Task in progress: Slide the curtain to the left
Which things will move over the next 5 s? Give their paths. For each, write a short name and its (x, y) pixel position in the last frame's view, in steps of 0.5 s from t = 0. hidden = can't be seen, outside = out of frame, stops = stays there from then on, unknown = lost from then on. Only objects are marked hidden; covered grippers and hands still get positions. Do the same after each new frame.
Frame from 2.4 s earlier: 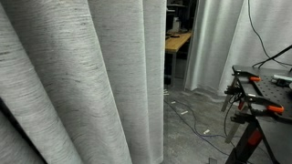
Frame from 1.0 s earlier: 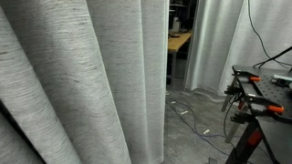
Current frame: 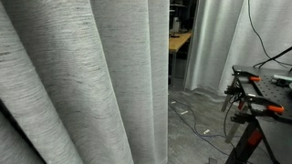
grey pleated curtain: (84, 82) (84, 82) (83, 81) (83, 81) (84, 81) (85, 81) (85, 81) (83, 81) (81, 82) (79, 84) (76, 86)

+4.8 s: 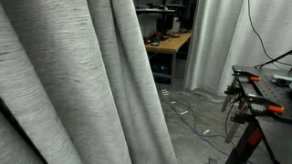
grey pleated curtain: (78, 86) (73, 85) (68, 85) (64, 85) (66, 86) (61, 88) (52, 89) (54, 88) (57, 87) (62, 85) (71, 83)

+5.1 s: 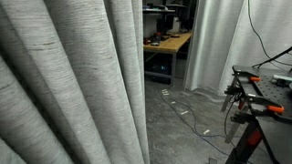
grey pleated curtain: (73, 82) (83, 82) (83, 82) (82, 83) (75, 83) (73, 83) (74, 83) (77, 83) stops

